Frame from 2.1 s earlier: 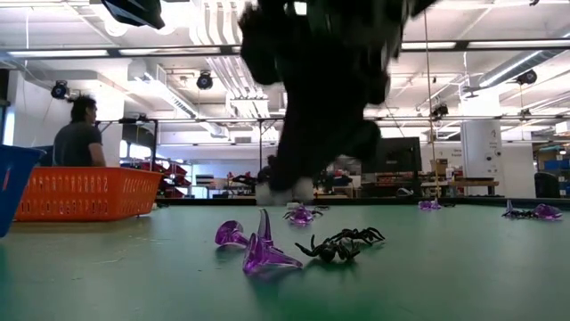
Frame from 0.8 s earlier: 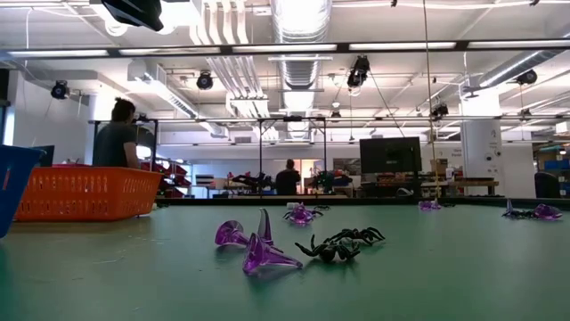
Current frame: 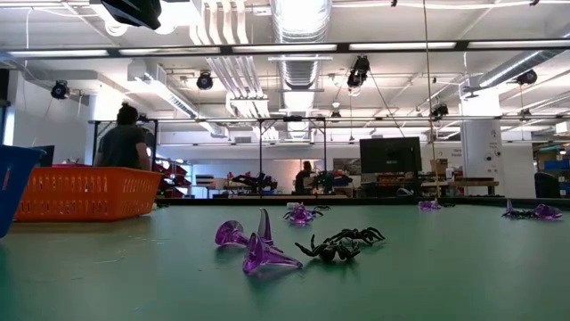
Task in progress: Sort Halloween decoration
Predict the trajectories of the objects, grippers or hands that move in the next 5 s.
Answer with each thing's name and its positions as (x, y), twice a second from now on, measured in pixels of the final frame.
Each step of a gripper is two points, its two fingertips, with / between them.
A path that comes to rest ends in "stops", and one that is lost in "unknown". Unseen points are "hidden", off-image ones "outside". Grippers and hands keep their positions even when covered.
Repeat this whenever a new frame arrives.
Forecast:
black toy spider: (161, 205) (161, 205) (161, 205) (161, 205) (161, 205) (161, 205) (161, 205) (161, 205) (161, 205) (164, 201) (175, 182)
robot's left gripper: (156, 24)/(148, 10) (152, 54)/(148, 47) (158, 86)/(162, 85) (160, 116)/(170, 113) (176, 156)/(186, 156) (154, 190)/(166, 192) (165, 195)/(176, 195) (158, 202)/(169, 203) (160, 208)/(168, 209) (160, 207)/(160, 207) (178, 180)/(178, 180)
robot's right gripper: outside outside (442, 18)/(457, 27) (392, 17)/(399, 22) (384, 49)/(387, 49) (370, 52)/(373, 52) (369, 51)/(372, 52) (368, 50)/(371, 52) (365, 49)/(367, 51) stops

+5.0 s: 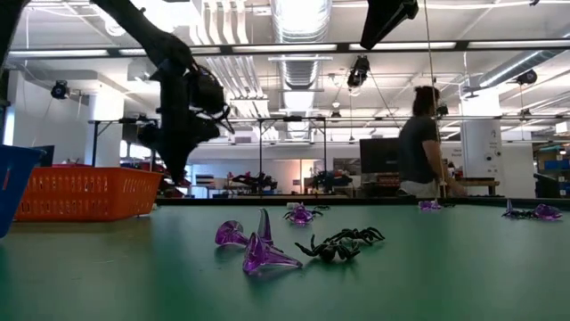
black toy spider: (175, 182) (173, 124) (106, 69) hidden hidden hidden hidden hidden hidden hidden hidden
robot's left gripper: (178, 180)/(178, 180) (174, 124)/(174, 124) (102, 68)/(102, 68) outside outside outside outside (49, 93)/(41, 88) (70, 70)/(67, 63) (71, 77)/(67, 70) (70, 77)/(67, 70)
robot's right gripper: (363, 48)/(366, 50) (364, 52)/(367, 53) (364, 52)/(367, 53) (364, 51)/(368, 54) (368, 41)/(374, 47) (378, 18)/(385, 27) (378, 19)/(384, 27) (391, 79)/(395, 80) (416, 154)/(427, 152) (428, 188)/(438, 186) (436, 202)/(444, 201)

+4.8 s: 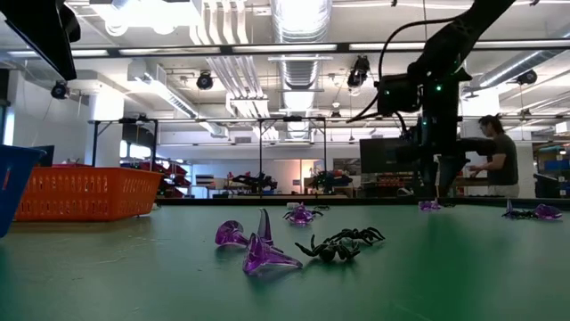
translucent purple witch hat: (435, 204) (438, 204) (440, 202) (431, 185) (390, 154) (320, 129) (263, 126) (195, 119) (153, 132) (139, 137) (129, 139)
robot's left gripper: (70, 77)/(67, 70) (70, 77)/(66, 70) (69, 78)/(66, 71) (68, 66)/(65, 58) (82, 54)/(79, 45) (86, 54)/(83, 47) (81, 55)/(78, 48) (81, 49)/(78, 42) (80, 47)/(77, 39) stops
robot's right gripper: (432, 196)/(441, 195) (438, 211)/(444, 210) (441, 206)/(441, 206) (433, 191)/(433, 191) (395, 158)/(395, 158) (318, 132)/(318, 132) (261, 129)/(261, 129) (196, 121)/(196, 121) (153, 128)/(154, 128) (129, 141)/(130, 141) (131, 143)/(131, 143)

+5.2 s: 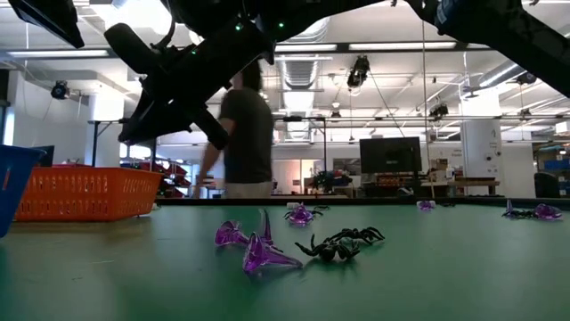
robot's left gripper: (80, 44)/(77, 36) (80, 44)/(77, 35) (80, 43)/(76, 35) (89, 45)/(86, 36) (105, 58)/(102, 50) (157, 60)/(149, 41) (173, 81)/(155, 52) (218, 123)/(196, 95) (248, 174)/(230, 160) (262, 185)/(246, 174) (269, 195)/(258, 187)
robot's right gripper: (127, 138)/(128, 139) (123, 138)/(130, 144) (165, 141)/(173, 145) (309, 86)/(312, 88) (352, 10)/(354, 15) outside outside stops

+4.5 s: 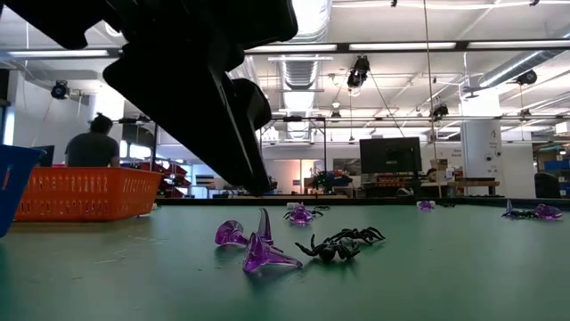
translucent purple witch hat: (265, 235) (265, 235) (265, 235) (263, 232) (256, 220) (194, 144) (152, 135) hidden hidden hidden hidden
robot's left gripper: (262, 185)/(246, 174) (269, 195)/(258, 187) (269, 216)/(258, 211) (273, 222)/(266, 219) (258, 206)/(258, 206) (197, 135)/(197, 135) (149, 127)/(149, 127) (117, 151)/(117, 151) (102, 181)/(101, 181) (144, 152)/(147, 152) (150, 153)/(155, 152)
robot's right gripper: outside outside outside outside outside outside outside (340, 8)/(344, 12) (331, 35)/(335, 36) (328, 52)/(330, 53) (325, 55)/(327, 55)

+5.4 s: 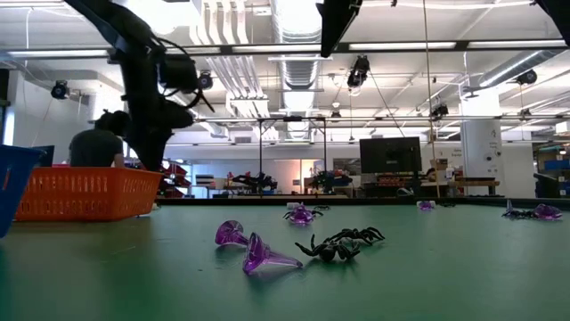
robot's left gripper: (153, 171)/(157, 171) (139, 178)/(146, 179) (146, 187)/(152, 188) (142, 196)/(152, 197) (148, 196)/(161, 197) (145, 197)/(159, 198) (150, 202)/(164, 202) (139, 207)/(153, 207) (128, 203)/(140, 206) (131, 203)/(138, 205) (142, 182)/(147, 183)

